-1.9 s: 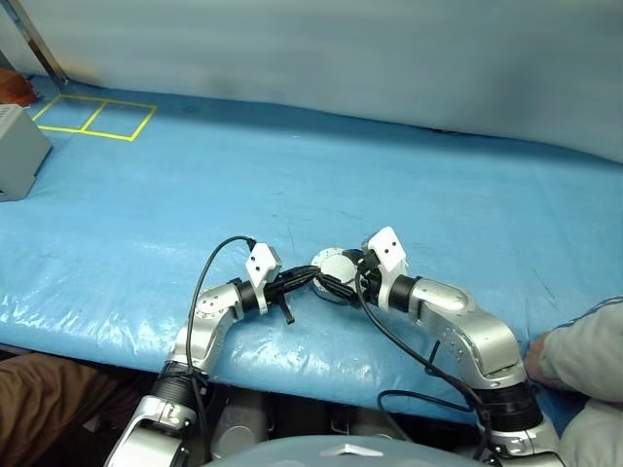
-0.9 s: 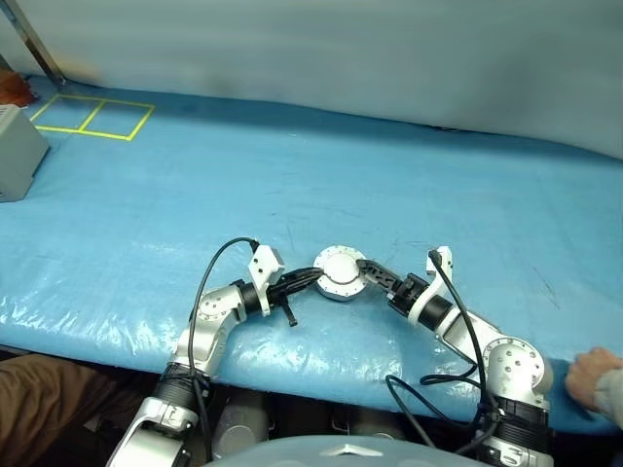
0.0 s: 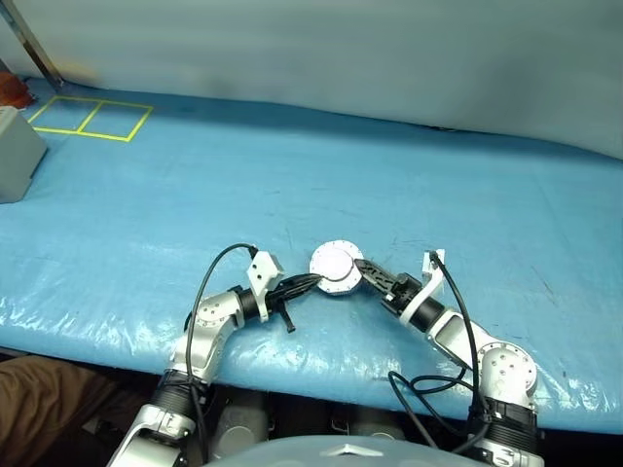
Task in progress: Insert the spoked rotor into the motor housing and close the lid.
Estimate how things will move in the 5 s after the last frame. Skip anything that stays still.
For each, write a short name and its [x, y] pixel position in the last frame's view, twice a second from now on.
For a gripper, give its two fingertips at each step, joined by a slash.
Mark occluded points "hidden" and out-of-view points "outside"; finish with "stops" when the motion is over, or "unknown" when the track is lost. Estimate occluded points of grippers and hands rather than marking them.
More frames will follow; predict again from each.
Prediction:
round silver lid: [337, 267] [338, 260] [350, 229] [356, 193] [347, 201] [327, 226] [319, 232] [325, 241] [330, 255] [333, 254] [337, 254]
round metal motor housing: [337, 270] [339, 266] [350, 235] [355, 201] [346, 208] [327, 229] [319, 234] [325, 244] [330, 261] [334, 261] [336, 261]
left gripper: [322, 277]/[319, 275] [306, 258]/[302, 257] [311, 266]/[299, 258] [315, 268]/[298, 256] [314, 262]/[301, 256] [313, 250]/[307, 257] [309, 243]/[306, 253] [311, 269]/[298, 263] [304, 289]/[286, 272] stops
right gripper: [354, 260]/[359, 270] [357, 254]/[360, 268] [371, 227]/[370, 241] [379, 193]/[374, 209] [369, 200]/[367, 216] [349, 222]/[350, 235] [341, 231]/[343, 242] [345, 239]/[348, 251] [348, 253]/[351, 266] [344, 253]/[357, 255] [334, 255]/[359, 233]

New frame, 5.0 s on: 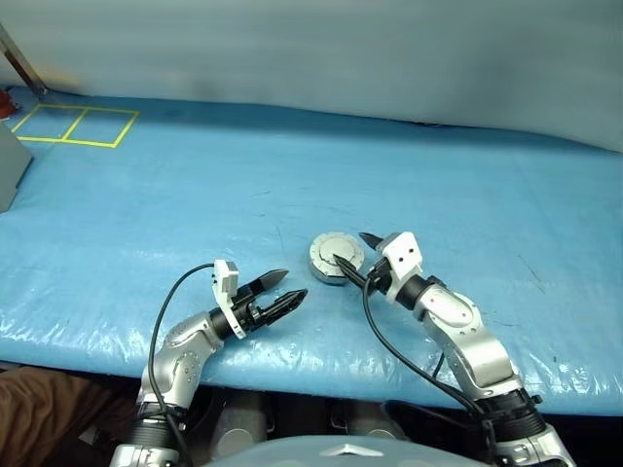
left gripper: [308, 290]/[289, 270] [311, 291]/[291, 270] [311, 292]/[291, 271] [312, 291]/[292, 271] [314, 292]/[294, 271] [314, 292]/[294, 271] [314, 292]/[294, 271] [313, 289]/[294, 269] [309, 272]/[296, 259] [304, 255]/[297, 249] [304, 247]/[301, 245]
right gripper: [334, 255]/[359, 233] [321, 259]/[348, 236] [319, 257]/[343, 236] [315, 257]/[339, 237] [319, 256]/[343, 235] [317, 257]/[341, 234] stops

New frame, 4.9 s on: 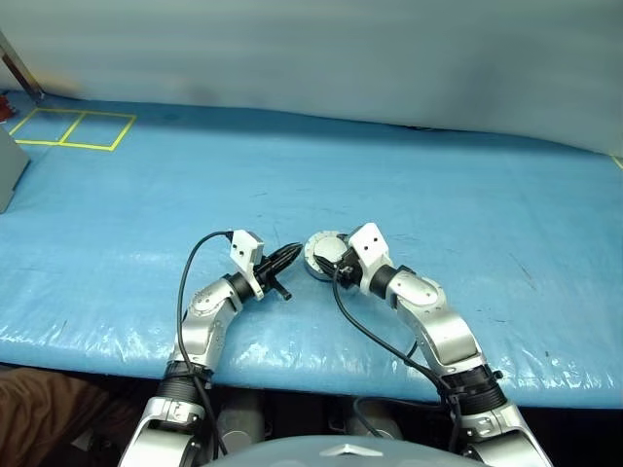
round silver lid: [331, 252] [331, 252] [332, 253] [336, 255] [338, 255] [337, 255] [338, 255] [337, 255] [340, 250] [343, 243] [347, 236]
round metal motor housing: [331, 258] [331, 258] [332, 259] [336, 260] [338, 261] [337, 261] [338, 261] [337, 261] [339, 256] [342, 250] [346, 244]
left gripper: [302, 245]/[299, 243] [311, 254]/[309, 251] [314, 253]/[311, 251] [318, 254]/[315, 252] [317, 255]/[314, 253] [317, 256]/[314, 254] [317, 258]/[314, 255] [317, 259]/[314, 256] [310, 255]/[307, 253] [302, 249]/[298, 248] [293, 244]/[289, 244]
right gripper: [314, 256]/[337, 234] [314, 256]/[337, 235] [315, 256]/[338, 236] [315, 260]/[343, 238] [315, 255]/[344, 236] [317, 241]/[348, 228] [344, 220]/[369, 224] [353, 237]/[364, 251] [358, 239]/[363, 255] [365, 235]/[366, 251] [371, 232]/[369, 247]

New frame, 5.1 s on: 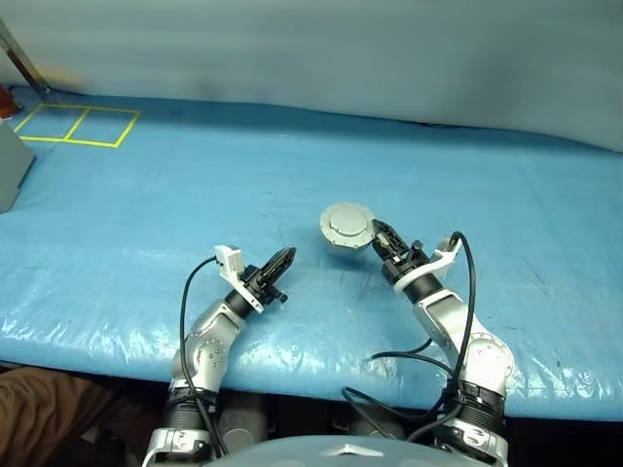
round silver lid: [348, 224] [337, 219] [324, 228] [321, 229] [312, 234] [309, 235] [310, 234] [311, 236] [303, 238] [264, 218] [244, 210]
round metal motor housing: [347, 232] [336, 225] [324, 233] [321, 235] [312, 239] [309, 241] [310, 239] [311, 239] [303, 240] [264, 222] [245, 215]
left gripper: [296, 248]/[291, 248] [301, 249]/[297, 244] [309, 233]/[307, 243] [310, 226]/[307, 240] [309, 225]/[306, 240] [311, 226]/[307, 240] [311, 227]/[308, 240] [311, 228]/[307, 240] [298, 228]/[297, 240] [258, 208]/[258, 221] [244, 193]/[239, 211]
right gripper: [373, 220]/[370, 235] [363, 213]/[361, 229] [349, 221]/[349, 235] [347, 224]/[347, 238] [337, 229]/[339, 242] [334, 230]/[337, 243] [336, 227]/[339, 242] [335, 224]/[340, 243] [342, 211]/[347, 231] [341, 221]/[347, 239] [341, 225]/[347, 241]

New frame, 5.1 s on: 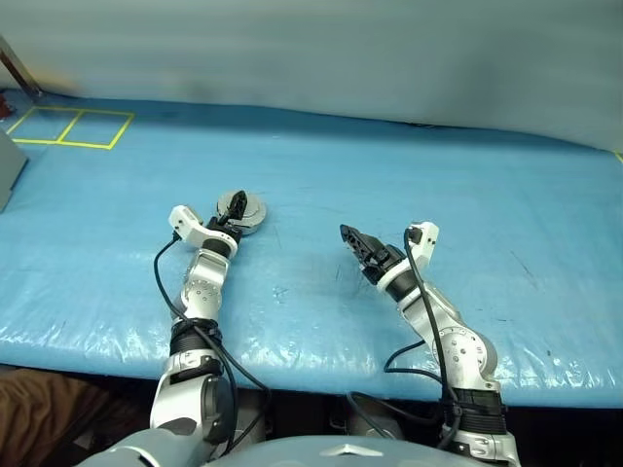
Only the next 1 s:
left gripper: [242, 191]/[237, 209] [230, 215]/[201, 225] [283, 236]/[250, 219]
right gripper: [341, 225]/[347, 241] [346, 232]/[369, 236] [375, 241]/[405, 231]

